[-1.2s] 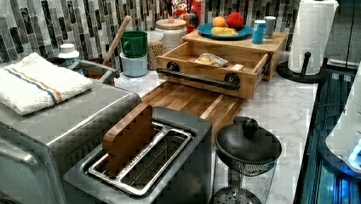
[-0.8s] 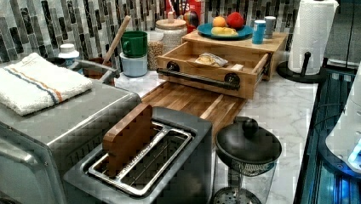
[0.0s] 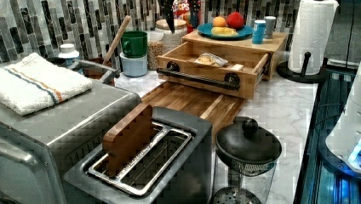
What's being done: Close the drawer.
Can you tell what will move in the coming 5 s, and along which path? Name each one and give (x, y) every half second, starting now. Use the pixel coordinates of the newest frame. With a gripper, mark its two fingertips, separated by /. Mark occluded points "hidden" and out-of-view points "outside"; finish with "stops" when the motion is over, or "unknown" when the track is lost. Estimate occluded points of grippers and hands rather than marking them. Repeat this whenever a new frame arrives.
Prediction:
wooden drawer with black handle: (213, 67) (213, 67) (213, 67) (213, 67) (213, 67) (214, 66) (216, 64) (220, 61) (225, 56) (230, 52) (230, 52)
black robot gripper: (172, 33)/(196, 28) (159, 51)/(183, 45) (160, 67)/(175, 63) (162, 83)/(166, 81) (176, 88)/(179, 86) (191, 89)/(193, 87) (192, 85)/(194, 83) (197, 81)/(199, 80) (204, 75)/(206, 73) (209, 70)/(211, 68) (210, 70)/(212, 68)

